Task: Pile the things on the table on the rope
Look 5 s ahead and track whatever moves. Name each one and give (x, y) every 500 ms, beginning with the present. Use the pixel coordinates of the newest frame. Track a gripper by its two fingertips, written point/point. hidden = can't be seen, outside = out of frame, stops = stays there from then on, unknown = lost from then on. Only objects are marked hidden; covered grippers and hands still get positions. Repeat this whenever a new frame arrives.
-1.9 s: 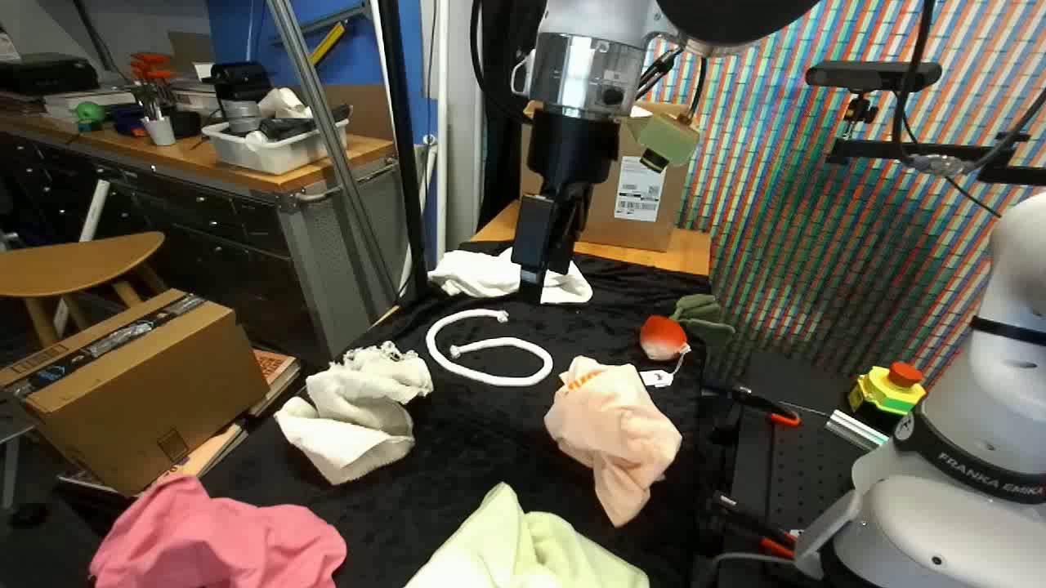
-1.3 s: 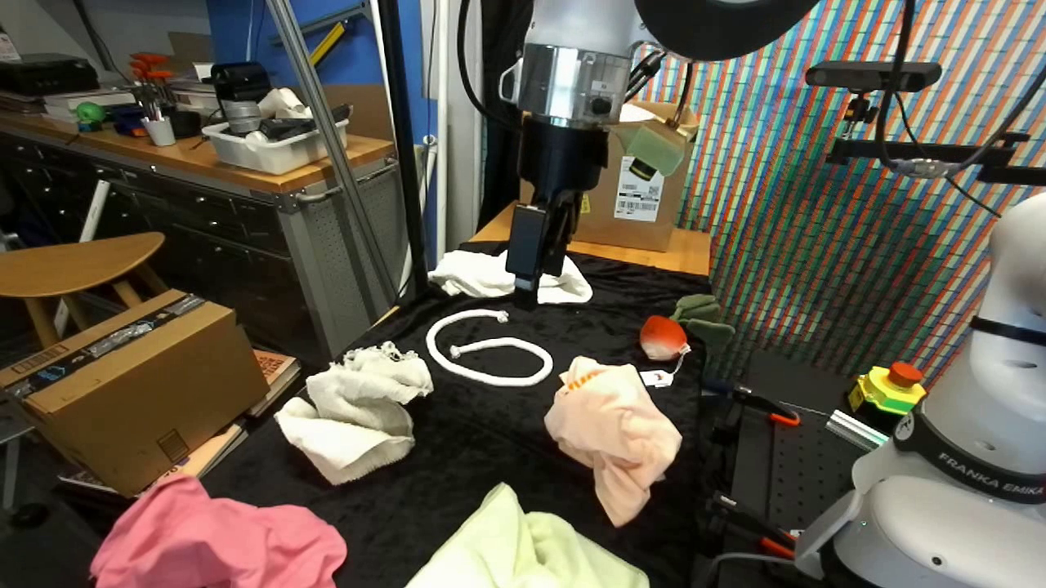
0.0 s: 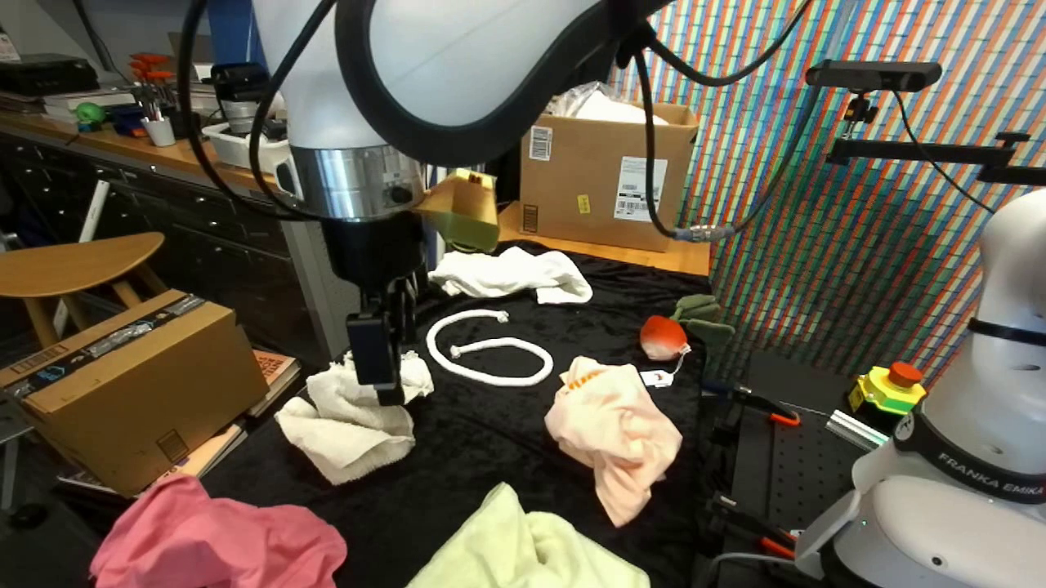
pink cloth: (216, 544) (216, 544) (216, 544) (216, 544) (216, 544) (216, 544) (216, 544) (216, 544) (224, 544) (240, 541) (241, 517)
gripper: (406, 341)/(394, 397) (371, 375)/(366, 438) (325, 424)/(321, 499) (270, 464)/(255, 550) (239, 492)/(214, 581) (222, 509)/outside (222, 515)/outside (220, 511)/outside (217, 527)/(193, 576) (241, 543)/(237, 555) (234, 512)/(230, 527)

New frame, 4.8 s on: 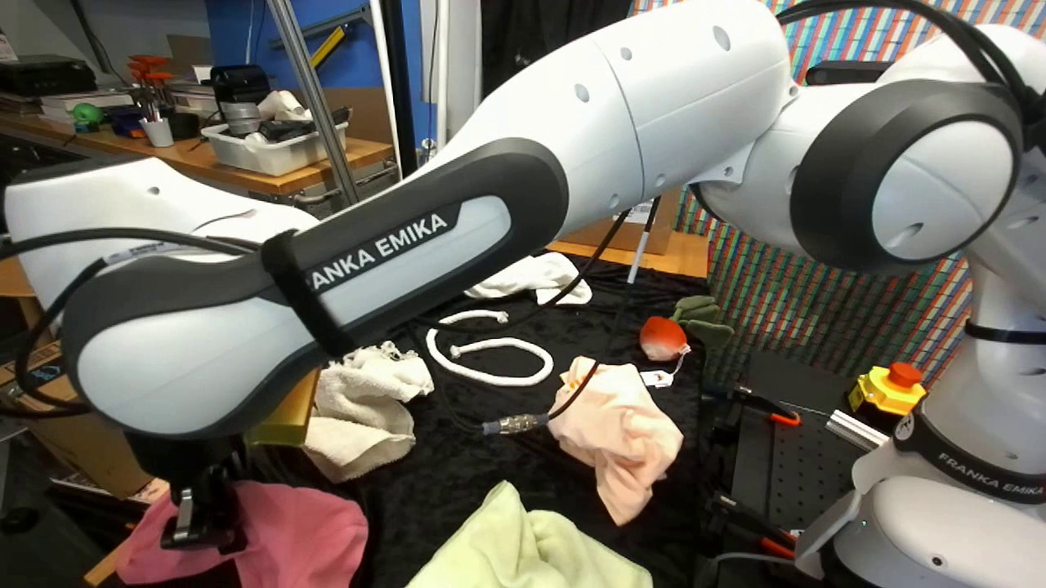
pink cloth: (245, 536) (234, 490) (305, 399) (382, 310) (474, 301) (490, 305) (496, 358) stops
gripper: (241, 527)/(237, 542) (226, 466)/(222, 480) (290, 343)/(286, 353) (382, 277)/(378, 283) (470, 271)/(467, 275) (488, 278)/(484, 283) (497, 267)/(476, 284) (517, 257)/(483, 277) (554, 231)/(523, 245) (569, 239)/(542, 253) (570, 254)/(546, 266)

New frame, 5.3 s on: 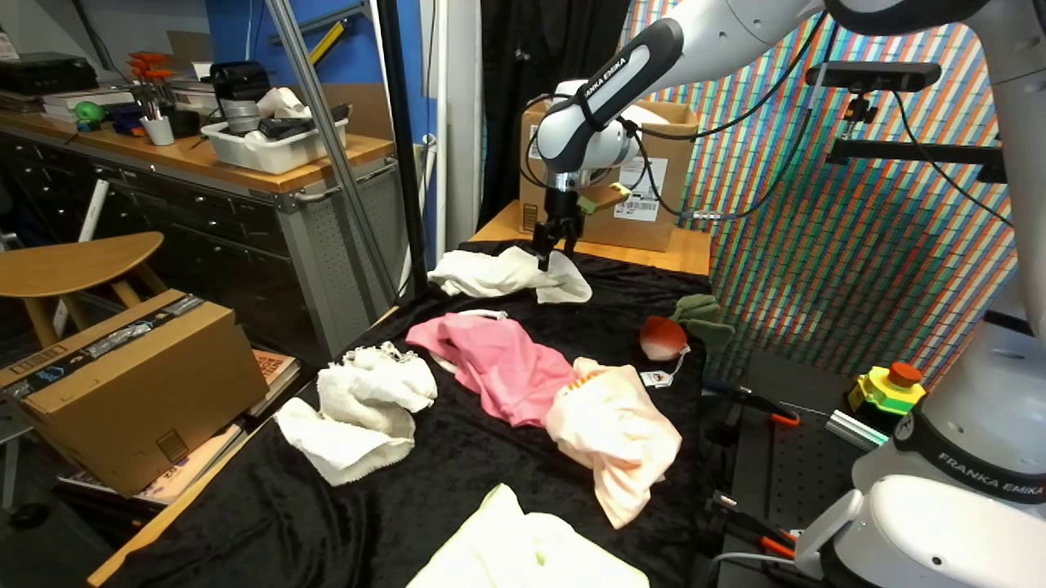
white towel: (510, 274) (508, 275) (506, 276) (505, 276) (503, 276) (502, 278) (501, 278) (501, 277) (503, 273) (500, 272) (492, 298)
gripper: (567, 257)/(545, 270) (550, 265)/(529, 275) (539, 269)/(518, 278) (539, 275)/(519, 284) (535, 273)/(517, 281) (531, 282)/(525, 284) (526, 286)/(524, 287) (520, 268)/(519, 269) (522, 239)/(523, 240) (503, 225)/(506, 225) (491, 250)/(495, 251)

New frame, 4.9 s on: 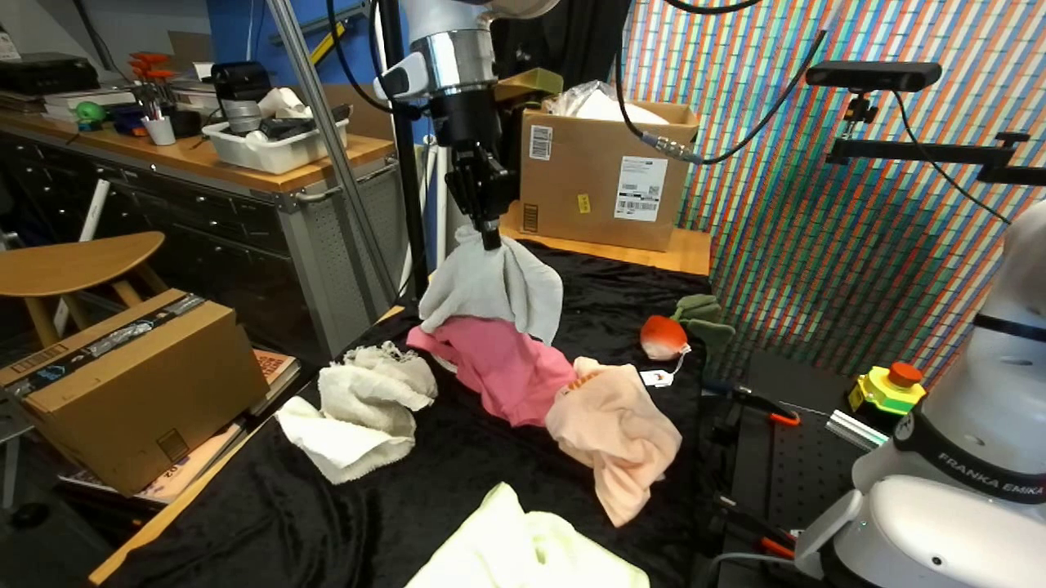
white towel: (492, 287) (490, 363) stops
off-white frayed towel: (356, 413) (356, 413) (356, 413) (356, 413) (356, 413) (356, 413) (357, 413) (358, 412) (359, 412) (358, 398) (384, 333)
gripper: (490, 246)/(494, 247) (483, 272)/(494, 279) (443, 270)/(460, 292) (393, 316)/(399, 353) (370, 364)/(358, 412) (370, 364)/(348, 409) (373, 367)/(350, 412) (371, 381)/(354, 414) (375, 389)/(372, 396) (373, 370)/(372, 375) (389, 292)/(388, 296)

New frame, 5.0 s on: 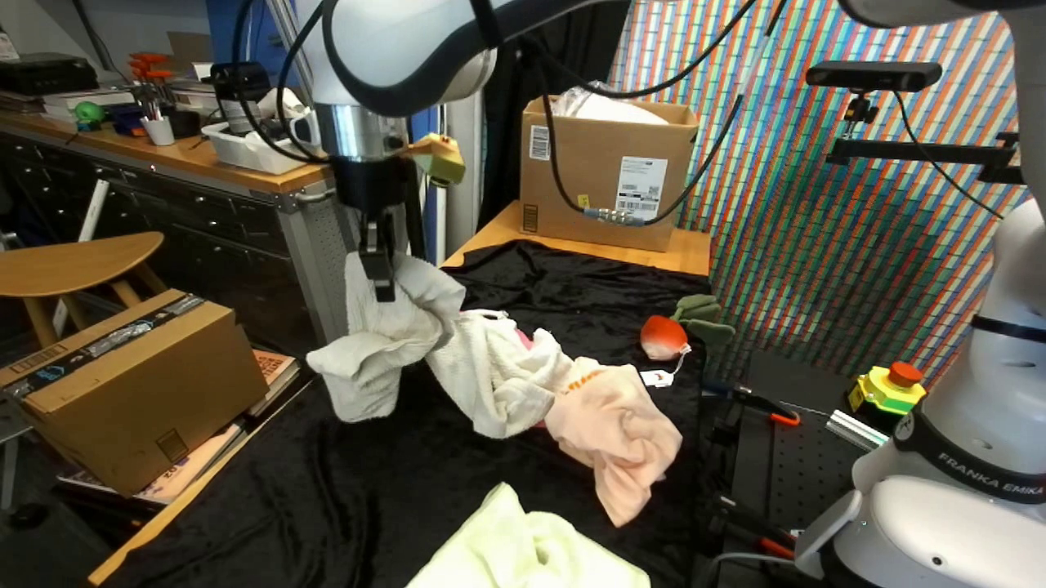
off-white frayed towel: (384, 333) (430, 277) (461, 281) (491, 289) (500, 374) stops
gripper: (389, 292)/(388, 296) (438, 231)/(438, 234) (487, 197)/(488, 199) (518, 201)/(521, 204) (526, 197)/(535, 207) (553, 213)/(557, 224) (585, 239)/(582, 248) (616, 253)/(608, 263) (649, 271)/(639, 284) (666, 290)/(646, 306) (674, 300)/(646, 317)

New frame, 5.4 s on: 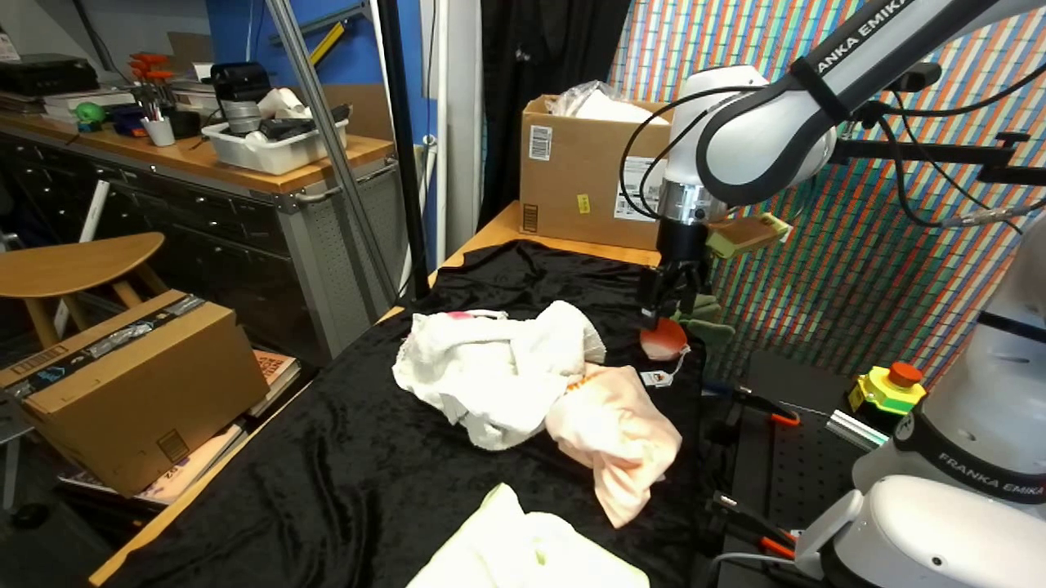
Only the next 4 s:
red plush radish with green leaves: (680, 330) (680, 330) (680, 330) (679, 330) (672, 329) (652, 307) (631, 285) (603, 267) (547, 263)
gripper: (683, 311)/(650, 328) (693, 327)/(659, 343) (686, 330)/(651, 344) (683, 335)/(647, 348) (671, 342)/(653, 348) (660, 341)/(655, 343) (639, 310)/(635, 312) (602, 268)/(598, 271) (550, 266)/(547, 270)

